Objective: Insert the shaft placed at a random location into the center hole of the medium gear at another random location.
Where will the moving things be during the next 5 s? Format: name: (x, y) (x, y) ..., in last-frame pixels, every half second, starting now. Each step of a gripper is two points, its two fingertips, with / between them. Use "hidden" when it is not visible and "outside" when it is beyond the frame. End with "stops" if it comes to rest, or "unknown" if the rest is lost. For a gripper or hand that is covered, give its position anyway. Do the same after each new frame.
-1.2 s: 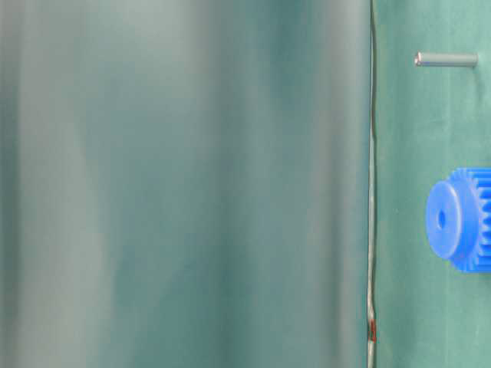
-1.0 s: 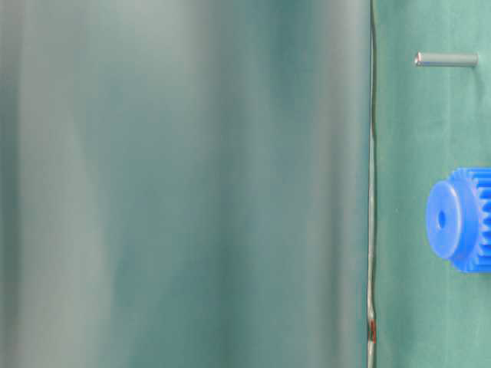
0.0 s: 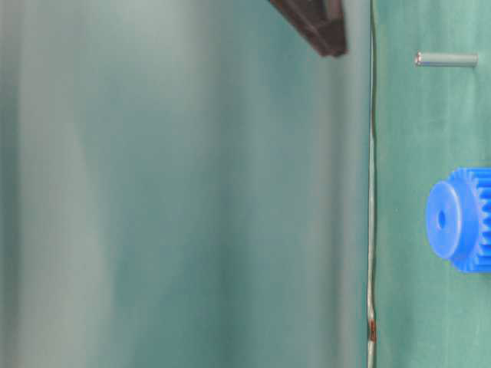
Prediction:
silver metal shaft: (447, 60) (447, 60) (447, 60) (421, 63) (395, 67) (371, 69) (367, 79) (370, 123) (371, 194) (380, 220) (394, 221)
black robot gripper: (340, 55)/(325, 54) (423, 74)/(402, 68) (430, 77)/(410, 71) (402, 80)/(388, 76) (374, 83)/(367, 80) (350, 85)/(346, 83) (347, 97)/(343, 94) (348, 141)/(344, 139) (348, 213)/(344, 209) (356, 239)/(352, 236) (369, 241)/(365, 238)

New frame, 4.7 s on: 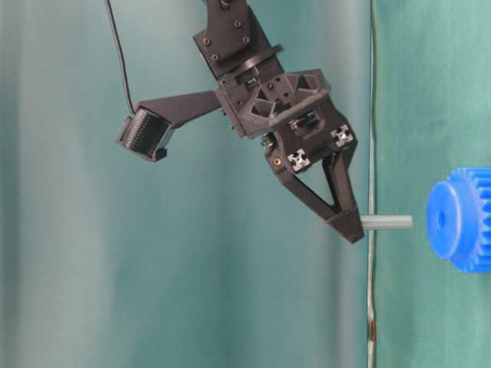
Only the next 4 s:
silver metal shaft: (381, 222) (401, 220) (419, 220) (455, 219) (462, 219) stops
black robot gripper: (357, 241)/(353, 238) (376, 241)/(371, 238) (393, 241)/(388, 238) (430, 238)/(425, 235) (437, 238)/(432, 235) (445, 243)/(429, 234) (430, 246)/(407, 232) (378, 230)/(362, 219) (344, 187)/(335, 181)

